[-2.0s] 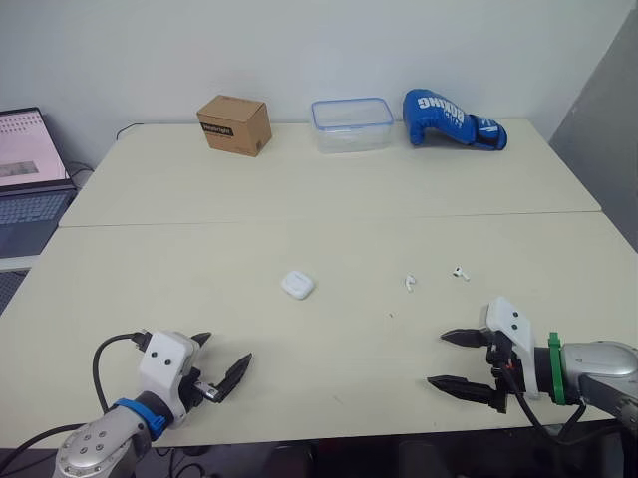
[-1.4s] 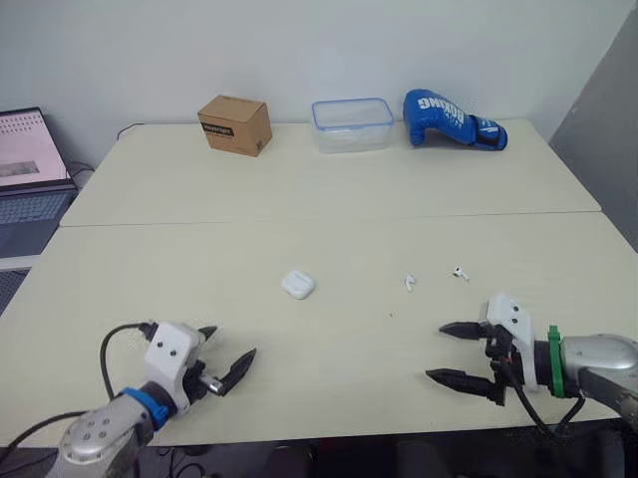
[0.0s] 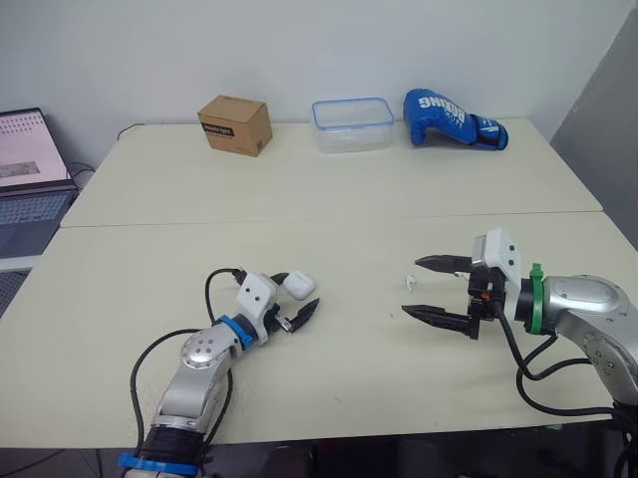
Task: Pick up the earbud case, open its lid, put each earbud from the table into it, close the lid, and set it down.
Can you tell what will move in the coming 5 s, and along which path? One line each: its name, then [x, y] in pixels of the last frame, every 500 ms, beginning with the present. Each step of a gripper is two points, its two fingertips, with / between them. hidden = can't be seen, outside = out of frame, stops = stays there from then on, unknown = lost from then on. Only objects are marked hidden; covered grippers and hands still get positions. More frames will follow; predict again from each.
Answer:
white earbud case: [298, 285] [298, 285] [299, 286] [305, 282] [336, 262] [367, 242] [366, 243] [364, 242] [364, 241] [365, 239] [363, 248]
left gripper: [289, 274]/[320, 298] [290, 274]/[318, 296] [291, 275]/[316, 295] [299, 270]/[320, 291] [333, 245]/[347, 278] [368, 220]/[373, 265] [367, 221]/[372, 266] [366, 220]/[371, 265] [365, 218]/[369, 263] [365, 217]/[370, 261] [355, 225]/[360, 263]
right gripper: [414, 262]/[401, 307] [414, 262]/[401, 306] [414, 262]/[401, 306] [408, 261]/[396, 301] [381, 254]/[373, 278] [354, 248]/[350, 255] [354, 248]/[350, 255] [354, 249]/[350, 256] [355, 249]/[351, 257] [357, 247]/[354, 255] [359, 251]/[356, 263]

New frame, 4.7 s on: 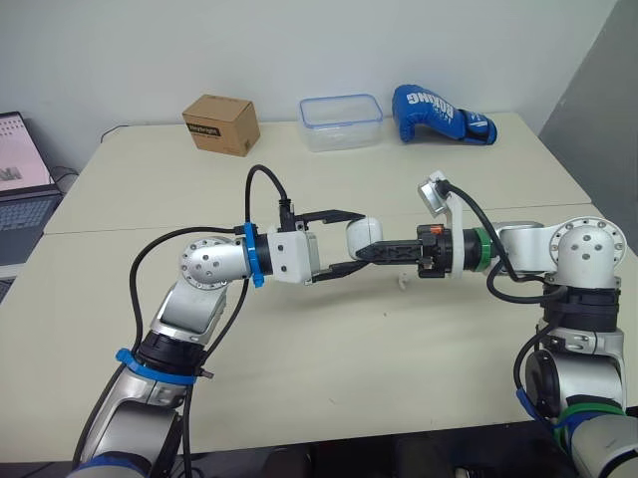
white earbud case: [365, 239] [363, 253] [360, 267] [354, 275] [348, 273] [345, 272] [343, 271] [343, 269] [345, 267] [345, 264] [335, 256]
left gripper: [365, 216]/[370, 261] [348, 231]/[353, 265] [332, 247]/[335, 269] [325, 259]/[328, 280] [331, 261]/[335, 285] [336, 263]/[340, 284] [337, 262]/[342, 284] [340, 259]/[345, 291] [341, 258]/[346, 280] [340, 257]/[346, 274] [331, 252]/[338, 266]
right gripper: [358, 246]/[355, 254] [361, 255]/[356, 268] [363, 264]/[358, 283] [360, 268]/[354, 290] [355, 266]/[350, 288] [352, 265]/[349, 286] [350, 264]/[348, 285] [351, 262]/[349, 282] [352, 260]/[349, 281] [351, 249]/[346, 280] [367, 240]/[361, 275]

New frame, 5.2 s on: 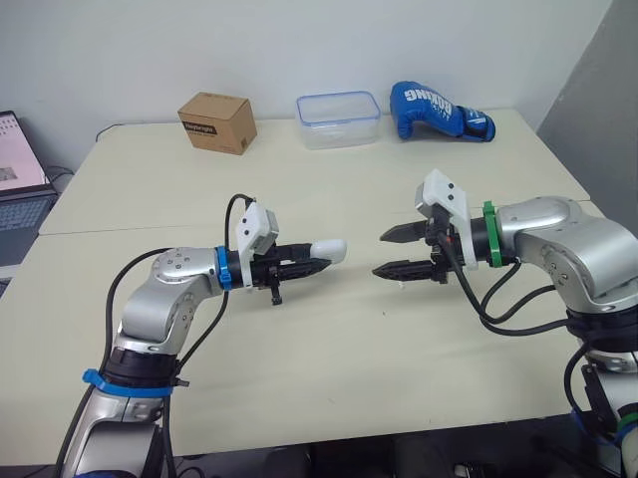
white earbud case: [328, 252] [329, 254] [337, 261] [339, 265] [329, 262] [319, 260] [317, 255] [319, 259] [319, 260] [318, 264] [319, 267]
left gripper: [325, 249]/[332, 262] [326, 252]/[334, 264] [333, 259]/[341, 274] [335, 263]/[343, 279] [325, 262]/[333, 277] [315, 262]/[323, 276] [313, 257]/[321, 272] [315, 262]/[323, 277] [315, 263]/[323, 278] [314, 267]/[322, 282] [315, 270]/[323, 285]
right gripper: [379, 238]/[372, 272] [365, 237]/[355, 268] [356, 235]/[344, 271] [350, 235]/[338, 272] [360, 216]/[350, 254] [371, 197]/[362, 237] [424, 207]/[406, 238] [451, 231]/[434, 263] [444, 239]/[426, 270] [417, 250]/[395, 280] [403, 263]/[386, 282]

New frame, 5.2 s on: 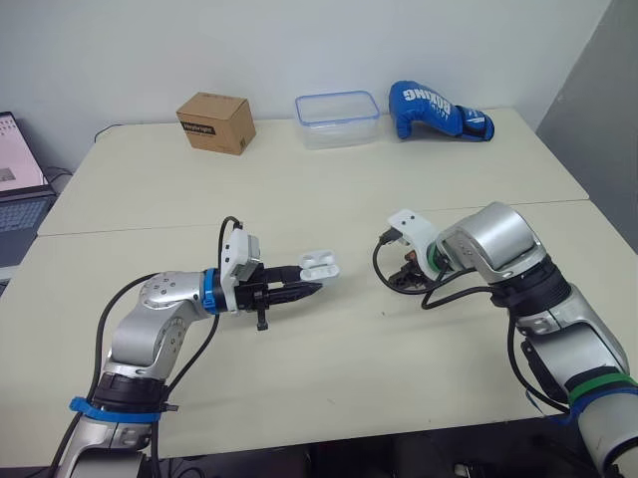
right gripper: [401, 270]/[388, 281] [399, 273]/[387, 282] [413, 277]/[405, 287] [427, 281]/[422, 292] [440, 292]/[440, 304] [442, 306]/[446, 318] [446, 306]/[451, 321] [446, 306]/[451, 322] [441, 307]/[444, 321] [437, 309]/[437, 320] [428, 305]/[427, 315]

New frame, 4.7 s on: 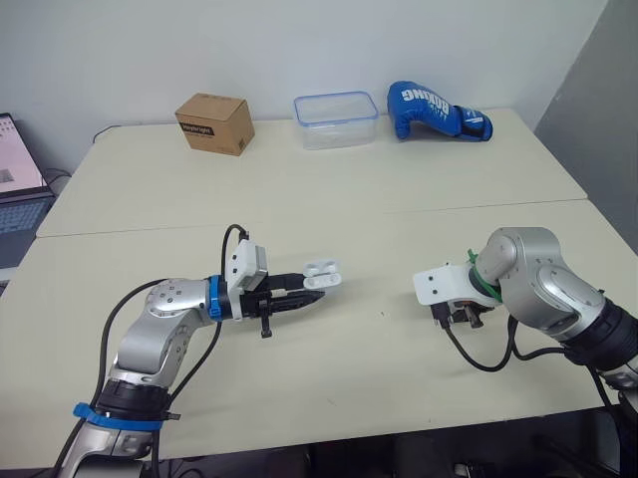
white earbud case: [322, 276] [322, 271] [321, 266] [322, 260] [326, 249] [330, 240] [334, 231] [340, 223] [347, 214] [345, 215] [341, 218]
white earbud: hidden hidden hidden [396, 280] [362, 237] [352, 228] [342, 219] [335, 212] [332, 207] [331, 205] [329, 203]
left gripper: [318, 278]/[326, 293] [318, 273]/[326, 287] [318, 268]/[326, 282] [319, 262]/[327, 275] [322, 251]/[330, 264] [327, 243]/[335, 255] [331, 234]/[339, 246] [336, 226]/[344, 238] [342, 217]/[349, 230] [340, 217]/[347, 231] [336, 220]/[343, 234]
right gripper: [435, 310]/[435, 320] [423, 301]/[422, 311] [412, 293]/[410, 303] [395, 276]/[391, 286] [360, 234]/[354, 241] [352, 225]/[345, 230] [343, 215]/[336, 219] [337, 207]/[329, 210] [334, 201]/[326, 204] [331, 200]/[323, 202] [329, 199]/[321, 201]

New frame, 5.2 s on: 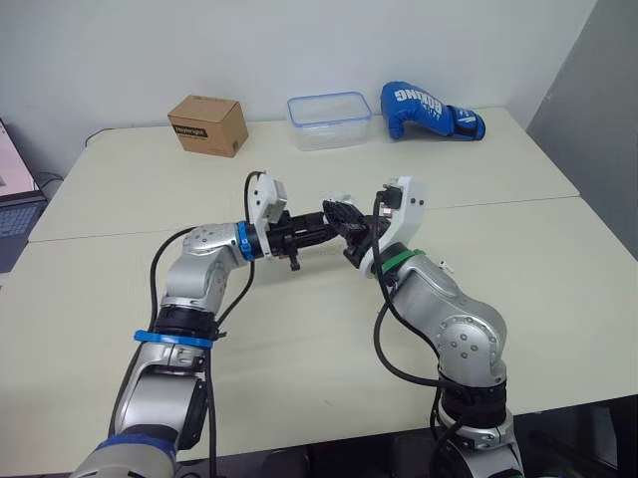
white earbud case: [339, 212] [339, 212] [337, 212] [340, 210] [343, 208] [342, 206] [334, 214] [325, 237] [325, 244] stops
white earbud: [330, 204] [331, 204] [333, 205] [334, 207] [335, 208] [333, 207] [325, 218] [316, 240] [316, 248] stops
left gripper: [335, 215]/[341, 229] [335, 215]/[341, 230] [333, 215]/[340, 229] [336, 214]/[343, 227] [338, 212]/[345, 225] [337, 210]/[344, 223] [329, 219]/[337, 232] [322, 240]/[330, 253] [322, 247]/[330, 261] stops
right gripper: [330, 200]/[323, 202] [331, 200]/[324, 202] [334, 201]/[326, 202] [337, 201]/[316, 206] [339, 200]/[306, 209] [353, 198]/[321, 207] [391, 208]/[370, 225] [439, 236]/[429, 262] [443, 251]/[434, 274] [447, 254]/[440, 274] [445, 260]/[440, 275]

